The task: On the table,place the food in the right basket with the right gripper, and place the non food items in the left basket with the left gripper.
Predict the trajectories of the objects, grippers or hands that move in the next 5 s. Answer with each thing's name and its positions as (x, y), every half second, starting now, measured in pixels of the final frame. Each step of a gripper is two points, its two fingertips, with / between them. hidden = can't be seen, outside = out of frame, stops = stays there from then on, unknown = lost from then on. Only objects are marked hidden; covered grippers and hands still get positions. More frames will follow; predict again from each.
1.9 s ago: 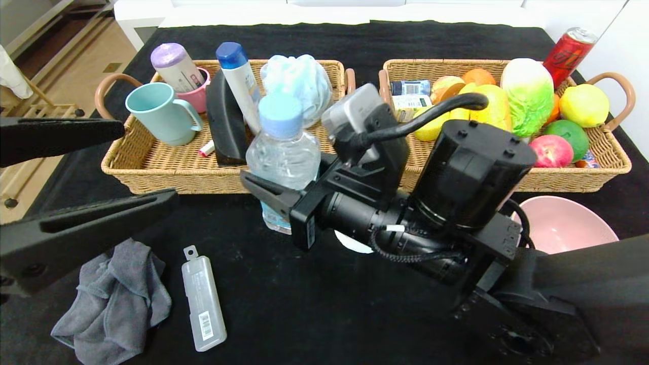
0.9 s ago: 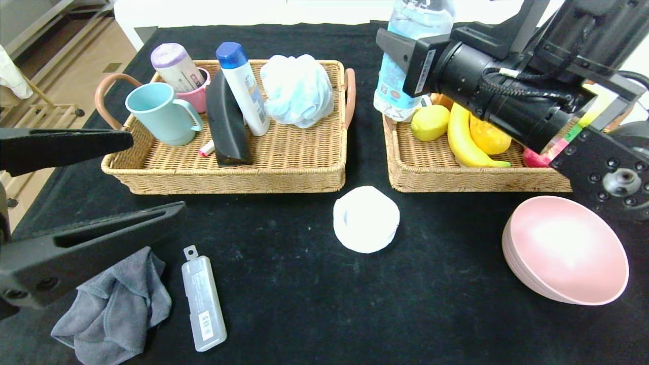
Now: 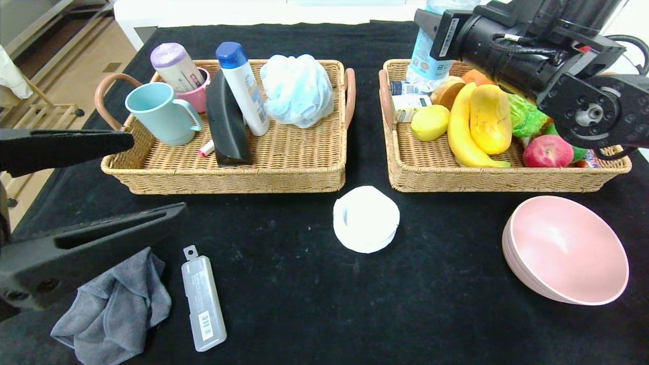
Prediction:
clear water bottle: (441, 26) (432, 45) (429, 52) (428, 58) (422, 60) stops
left gripper: (134, 141)/(187, 209) (138, 144)/(189, 212) (138, 144)/(190, 212) (138, 144)/(189, 212) (135, 142)/(186, 211) (131, 140)/(182, 209) (127, 138)/(178, 208) (123, 137)/(173, 208) (118, 136)/(168, 209) (121, 141)/(171, 214) (122, 143)/(171, 215)
right gripper: (415, 15)/(461, 9) (405, 38)/(450, 29) (404, 43)/(448, 33) (404, 46)/(447, 35) (406, 48)/(447, 32) (414, 47)/(452, 30) (442, 44)/(476, 29) (492, 45)/(519, 31) (537, 79)/(555, 68) (572, 134)/(586, 126) (592, 169)/(605, 162)

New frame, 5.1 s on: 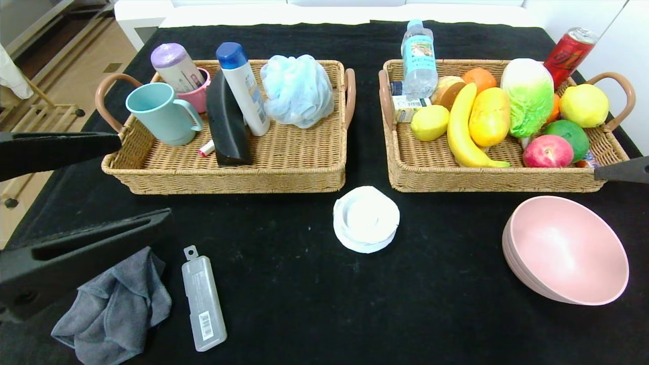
pink bowl: (565, 250) (565, 250) (565, 250) (565, 250) (565, 250) (563, 248) (560, 244) (558, 241) (557, 240) (562, 237) (545, 236)
right gripper: (594, 173)/(607, 166) (594, 205)/(606, 198) (579, 222)/(595, 223) (566, 231)/(585, 238) (554, 237)/(576, 249) (552, 241)/(571, 254) (556, 244)/(571, 255) (560, 246)/(570, 256) (562, 247)/(569, 256) (565, 244)/(572, 252) (544, 241)/(552, 249)

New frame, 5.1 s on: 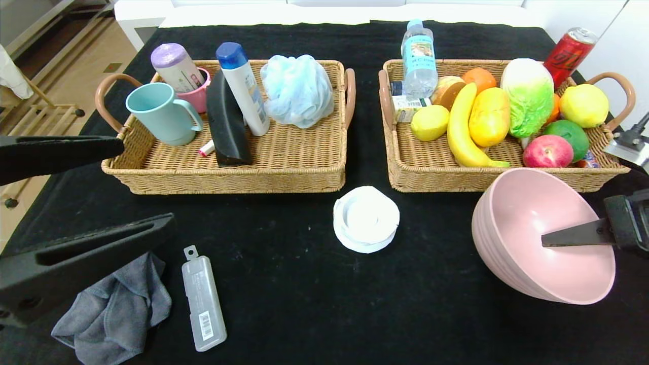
pink bowl: (542, 236) (491, 245) (432, 265) (370, 287) (316, 308) (304, 310) (296, 312) stops
left gripper: (125, 147)/(174, 220) (126, 148)/(176, 221) (127, 149)/(178, 222) (128, 149)/(180, 222) (130, 150)/(182, 223) (130, 151)/(182, 224) (131, 152)/(181, 225) (130, 152)/(181, 225) (131, 153)/(181, 226) (134, 155)/(184, 229) (137, 157)/(188, 232)
right gripper: (542, 240)/(549, 248) (493, 243)/(501, 251) (443, 257)/(451, 265) (393, 274)/(401, 282) (347, 290)/(355, 297) (335, 294)/(345, 301) (329, 297)/(341, 303) (339, 296)/(359, 299) (363, 289)/(387, 287) (429, 265)/(445, 252) (495, 240)/(503, 218)

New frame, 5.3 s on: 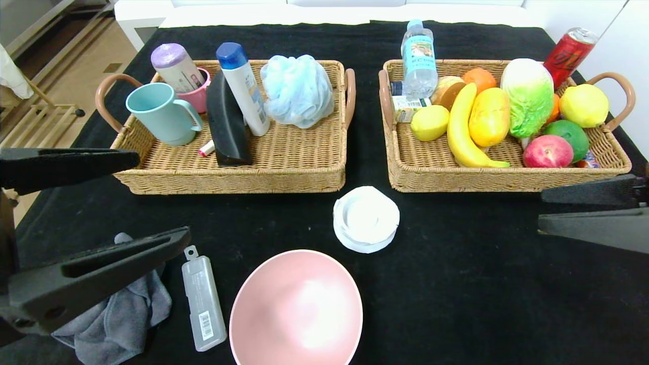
left gripper: (139, 158)/(190, 234) (145, 161)/(195, 235) (150, 163)/(200, 235) (120, 207)/(178, 267) (92, 249)/(157, 297) (76, 283)/(138, 308) (75, 297)/(131, 309) (96, 279)/(141, 294) (110, 280)/(150, 297) (111, 284)/(151, 301) (125, 290)/(144, 300)
right gripper: (538, 224)/(542, 195) (565, 233)/(567, 197) (591, 241)/(593, 199) (584, 245)/(587, 205) (577, 249)/(582, 210) (580, 250)/(584, 211) (581, 252)/(586, 211) stops

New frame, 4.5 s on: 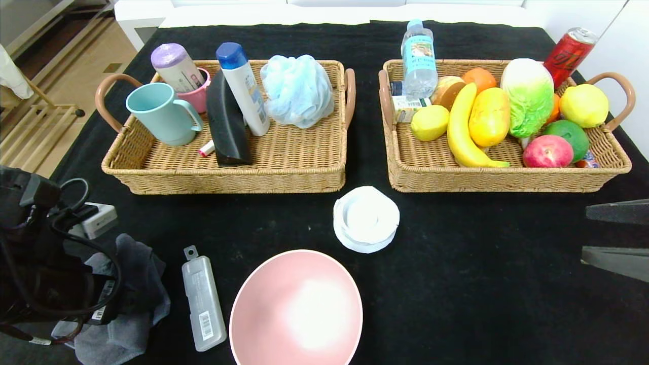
grey cloth: (115, 303) (112, 302) (112, 299) (115, 283) (122, 233) (151, 189) (179, 144) (203, 107) (211, 97) (219, 88) (223, 83)
white shampoo bottle with blue cap: (243, 89) (243, 89) (243, 89) (243, 89) (243, 89) (243, 89) (243, 89) (244, 88) (247, 85) (249, 81) (264, 79)
left gripper: (112, 284)/(151, 301) (125, 291)/(143, 300) (132, 294)/(139, 299) (131, 278)/(138, 284) (136, 230)/(144, 236) (164, 183)/(172, 189) (193, 136)/(201, 142) (217, 97)/(225, 103) (225, 89)/(232, 94) (232, 81)/(239, 86) (234, 77)/(243, 83)

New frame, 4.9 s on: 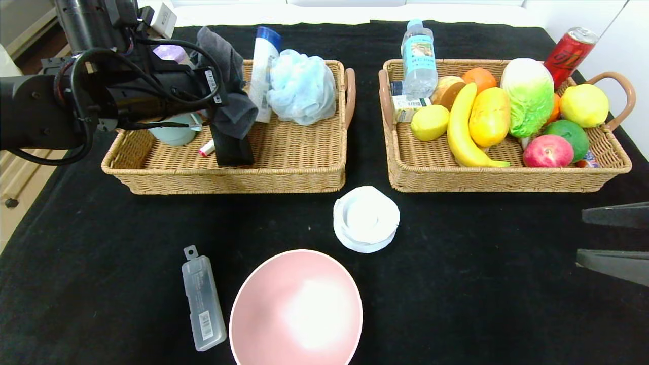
grey cloth: (223, 83) (222, 83) (229, 95) stops
white shampoo bottle with blue cap: (263, 75) (272, 104) stops
left gripper: (235, 77)/(242, 82) (226, 75)/(246, 87) (216, 70)/(246, 87) (212, 67)/(247, 86) (204, 72)/(242, 93) (187, 94)/(227, 120) (173, 132)/(214, 162) (170, 175)/(211, 207) (180, 216)/(219, 245) (188, 246)/(226, 268) (188, 265)/(230, 277)

